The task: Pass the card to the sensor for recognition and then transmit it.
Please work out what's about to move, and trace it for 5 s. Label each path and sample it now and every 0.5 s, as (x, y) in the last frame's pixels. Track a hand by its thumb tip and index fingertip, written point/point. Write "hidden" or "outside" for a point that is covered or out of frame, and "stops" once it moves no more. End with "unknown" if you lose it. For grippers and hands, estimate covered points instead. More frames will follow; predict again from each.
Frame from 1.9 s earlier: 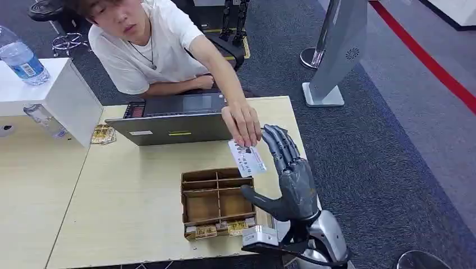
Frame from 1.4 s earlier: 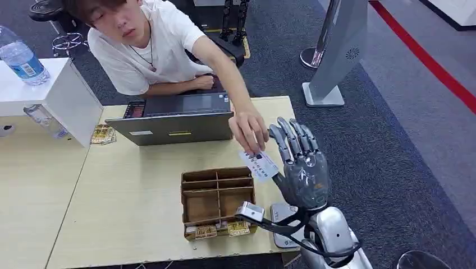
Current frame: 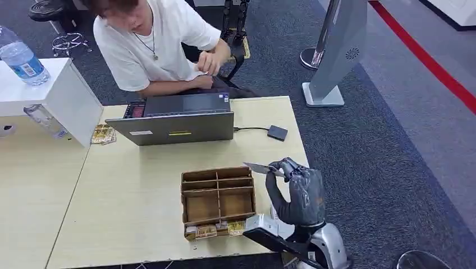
white ID card: (265, 169) (274, 185) (283, 201) (291, 215) (293, 219) (295, 221) (296, 221) (296, 221) (297, 215) (304, 200) (318, 178)
robot hand: (270, 173)/(271, 166) (281, 188)/(283, 180) (291, 204)/(295, 195) (297, 218)/(305, 209) (300, 222)/(305, 212) (302, 225)/(305, 214) (303, 225)/(306, 213) (304, 224)/(308, 212) (304, 219)/(309, 207) (311, 205)/(315, 194) (321, 184)/(324, 175)
human hand on the right: (198, 68)/(201, 71) (165, 78)/(166, 83) (142, 85)/(141, 93) (152, 82)/(153, 91) (156, 83)/(161, 92) (158, 83)/(167, 94) (155, 83)/(166, 94) (158, 82)/(165, 92) (171, 76)/(174, 84) (197, 72)/(202, 82) (239, 80)/(246, 92)

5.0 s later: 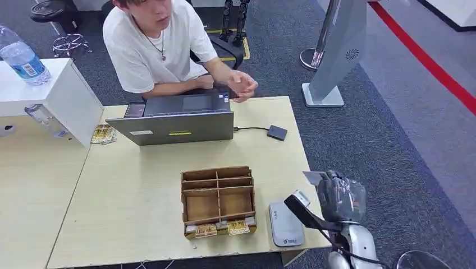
white ID card: (318, 178) (299, 156) (277, 132) (247, 105) (217, 78) (216, 80) (218, 86) (217, 87) hidden hidden hidden
robot hand: (321, 184)/(324, 175) (304, 162)/(306, 153) (286, 148)/(287, 136) (266, 169)/(265, 142) (246, 190)/(243, 147) (232, 215)/(222, 168) (237, 213)/(223, 167) (241, 206)/(227, 163) (240, 202)/(227, 162) (240, 199)/(228, 162) (241, 198)/(231, 167)
human hand on the right: (239, 80)/(246, 92) (254, 112)/(267, 116) (262, 132)/(277, 131) (237, 102)/(248, 107) (212, 72)/(218, 83) (210, 72)/(221, 80) (212, 81)/(219, 86) (210, 83)/(221, 87) (176, 88)/(185, 97) (142, 93)/(149, 107) (137, 93)/(143, 108)

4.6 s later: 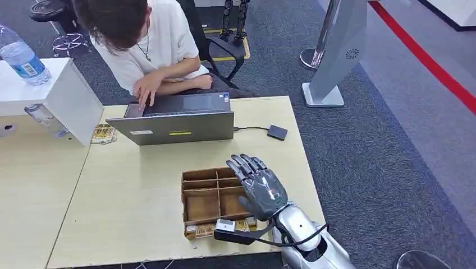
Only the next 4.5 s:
white ID card: hidden hidden hidden hidden hidden hidden hidden (246, 97) (256, 131) (248, 130)
yellow printed card: hidden hidden hidden hidden hidden (234, 185) (231, 180) (234, 167) (242, 146) (246, 138)
robot hand: (239, 198)/(228, 162) (241, 197)/(232, 168) (242, 196)/(237, 175) (243, 194)/(239, 177) (244, 192)/(240, 178) (243, 188)/(239, 177) (243, 184)/(239, 174) (247, 175)/(244, 164) (253, 156)/(252, 144) (257, 146)/(256, 134)
human hand on the right: (135, 94)/(141, 109) (137, 93)/(143, 108) (139, 93)/(145, 106) (139, 93)/(144, 107) (137, 94)/(142, 109) (140, 85)/(142, 100) (180, 72)/(185, 81) (238, 93)/(256, 94) (248, 126)/(267, 128) (245, 133)/(260, 131)

